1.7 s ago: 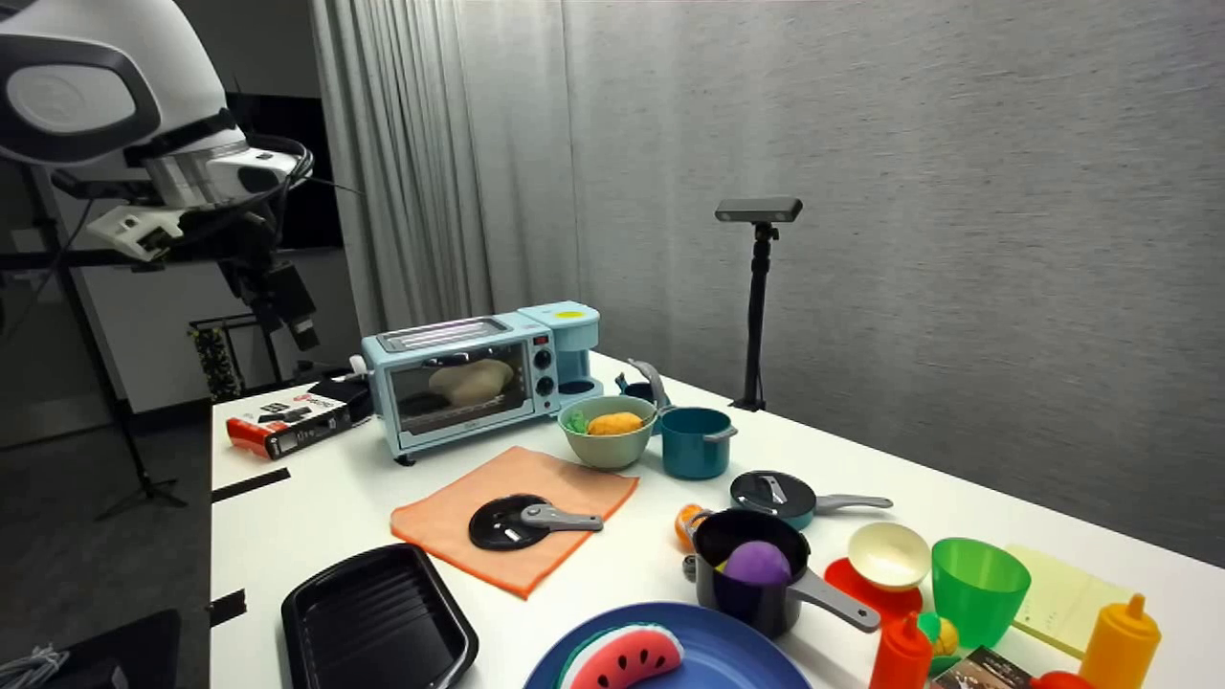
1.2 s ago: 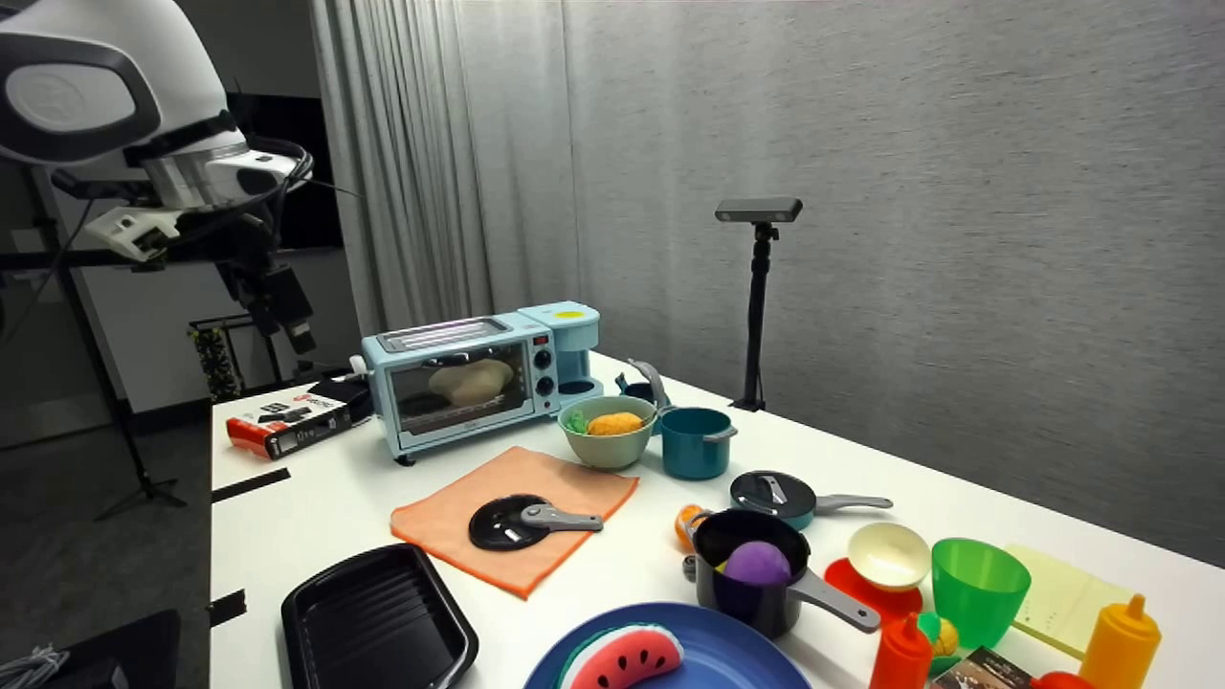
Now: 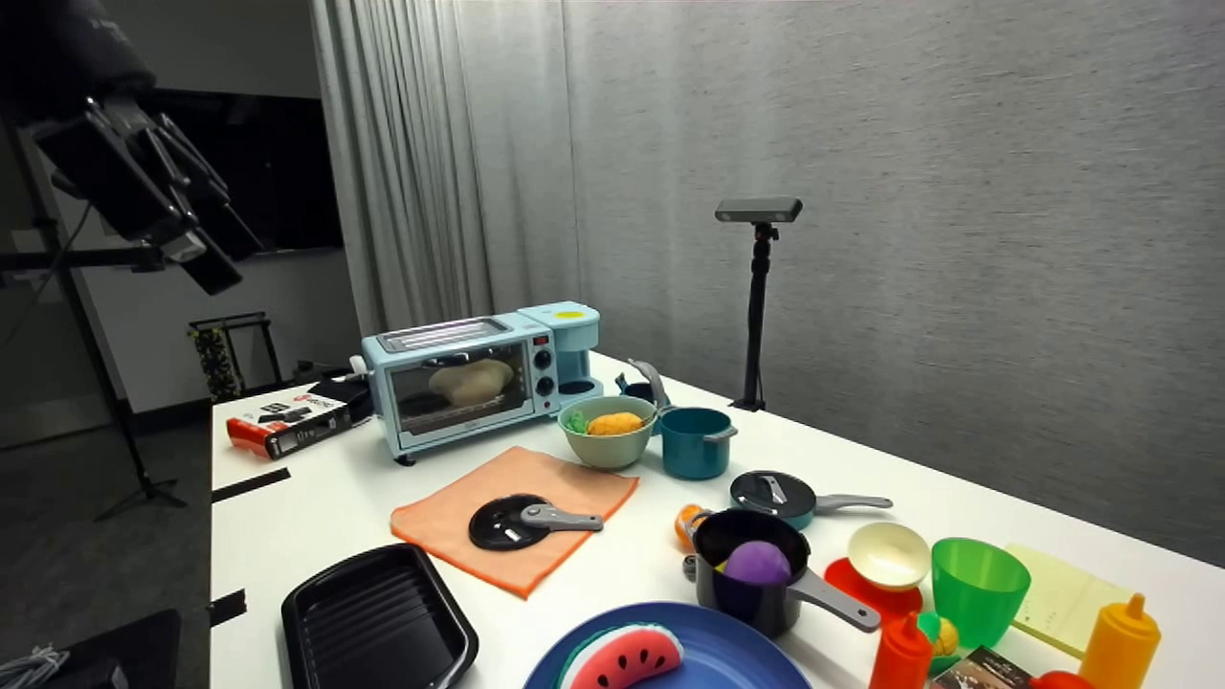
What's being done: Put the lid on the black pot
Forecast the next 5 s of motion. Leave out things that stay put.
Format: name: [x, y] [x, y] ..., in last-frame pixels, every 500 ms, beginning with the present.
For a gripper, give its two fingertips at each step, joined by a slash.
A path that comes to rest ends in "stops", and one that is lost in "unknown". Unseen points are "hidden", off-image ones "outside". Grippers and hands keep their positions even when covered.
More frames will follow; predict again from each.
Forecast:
gripper: [226, 286]/[249, 256] [226, 288]/[248, 258] [315, 315]/[319, 288] [417, 366]/[410, 338] [423, 361]/[415, 334] [423, 361]/[415, 334] [424, 361]/[417, 334] [447, 369]/[441, 341] [486, 401]/[476, 372] [526, 450]/[514, 417] [540, 499]/[539, 461]

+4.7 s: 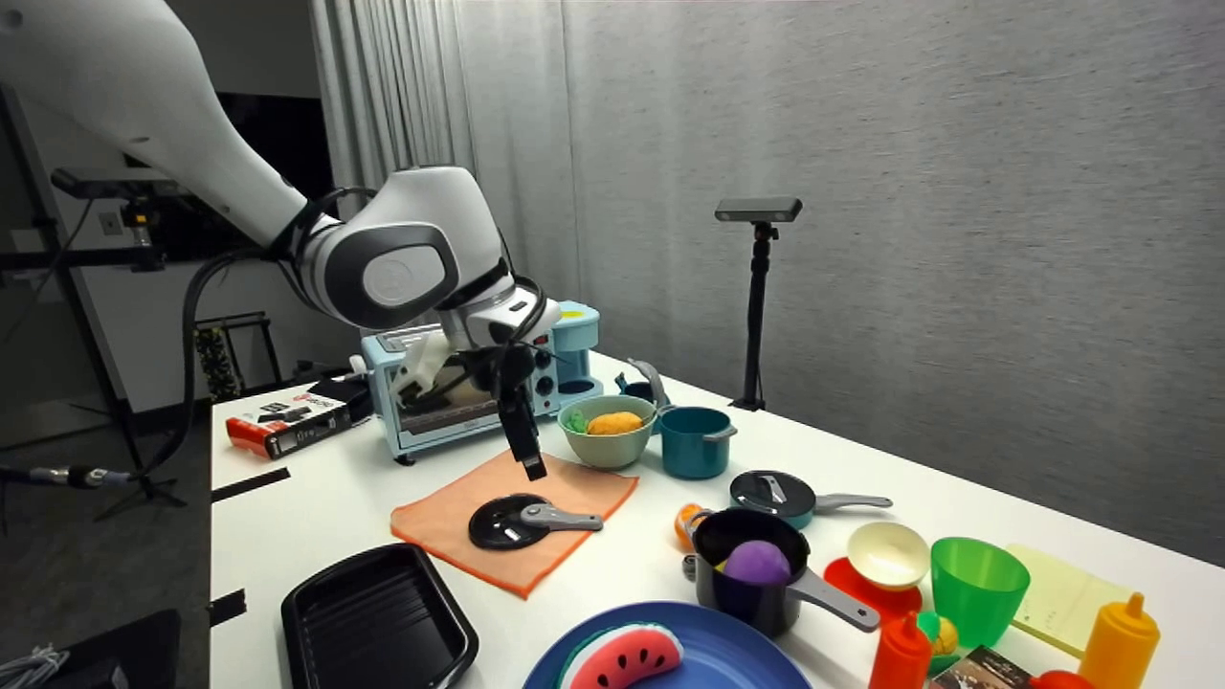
black lid with gray handle: [521, 521] [521, 521] [521, 521] [520, 520] [513, 517] [505, 514] [516, 470] [544, 420] [563, 417] [581, 425] [616, 440]
gripper: [537, 476]/[531, 439] [547, 501]/[550, 463] [548, 508]/[559, 472] [550, 527]/[563, 494] [580, 545]/[585, 528] [576, 523]/[578, 513] [584, 470]/[585, 461] [625, 406]/[626, 398] [625, 403]/[625, 394] [639, 411]/[640, 402] [695, 443]/[699, 434]

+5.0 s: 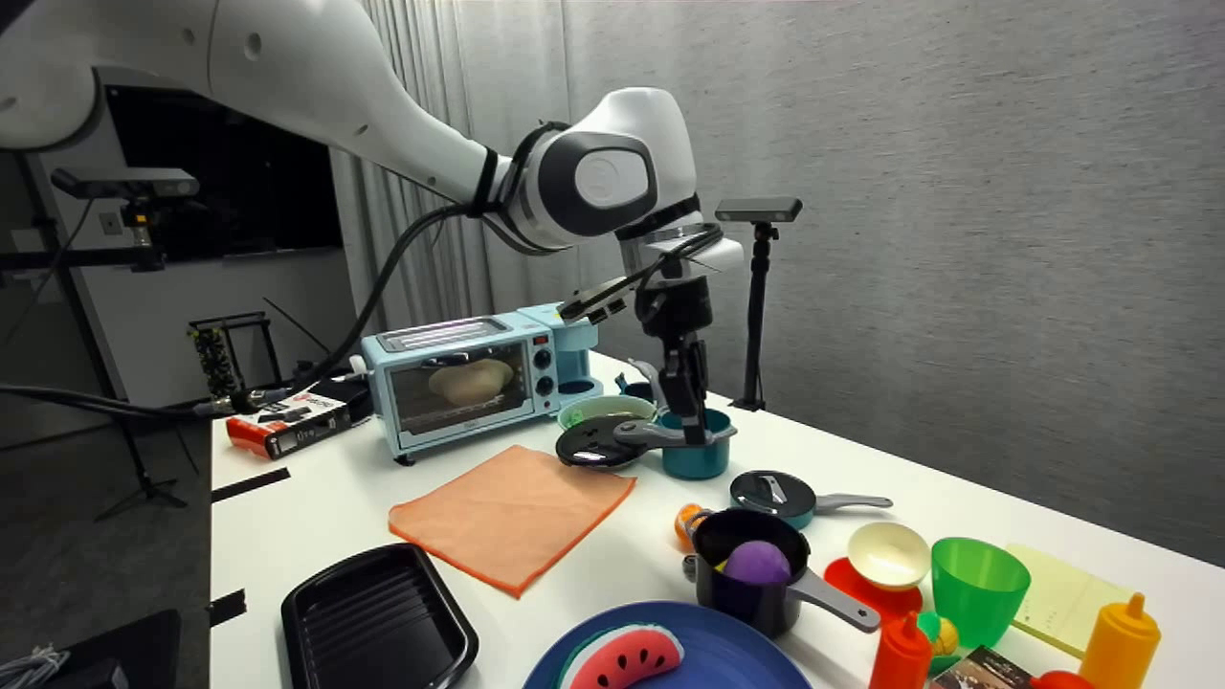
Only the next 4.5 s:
black lid with gray handle: [616, 440] [677, 455] [733, 498] [756, 525] [765, 538] [766, 543] stops
gripper: [695, 443]/[699, 434] [766, 465]/[770, 455] [832, 519]/[836, 507] [873, 565]/[876, 551] [866, 574]/[872, 545] [862, 553]/[872, 507] [846, 429]/[833, 394] [809, 372]/[776, 350] [757, 357]/[729, 339] [716, 365]/[692, 348]

